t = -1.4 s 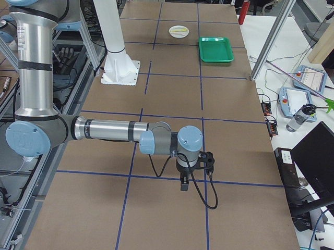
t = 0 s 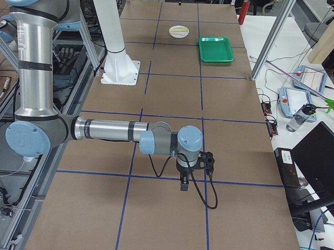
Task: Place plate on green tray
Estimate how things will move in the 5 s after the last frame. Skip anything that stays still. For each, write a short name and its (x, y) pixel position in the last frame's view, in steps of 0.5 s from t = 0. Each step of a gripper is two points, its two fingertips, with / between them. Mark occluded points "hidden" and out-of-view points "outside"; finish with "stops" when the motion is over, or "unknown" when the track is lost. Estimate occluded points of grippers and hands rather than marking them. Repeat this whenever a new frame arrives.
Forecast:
white plate with yellow utensils: (179, 32) (179, 32) (179, 32) (179, 32) (179, 32) (179, 32) (180, 31) (181, 31) (182, 31) (193, 35) (205, 40)
right gripper: (180, 5)/(180, 4) (179, 13)/(179, 12) (178, 21)/(178, 19) (178, 27)/(178, 25) (178, 28)/(178, 26) (178, 28)/(178, 27) (179, 27)/(179, 26) (181, 27)/(181, 25) (182, 26)/(182, 25) (192, 30)/(192, 29) (204, 34)/(204, 33)

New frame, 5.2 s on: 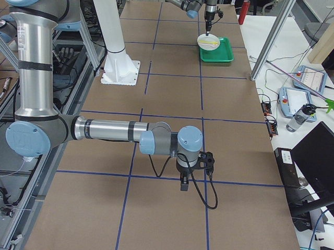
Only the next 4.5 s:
white plate with yellow utensils: (209, 42) (211, 44) (214, 47) stops
right gripper: (207, 36)/(207, 35) (209, 39)/(209, 38) (211, 41)/(211, 40) (211, 38)/(210, 36) (211, 33)/(208, 31) outside outside outside outside outside

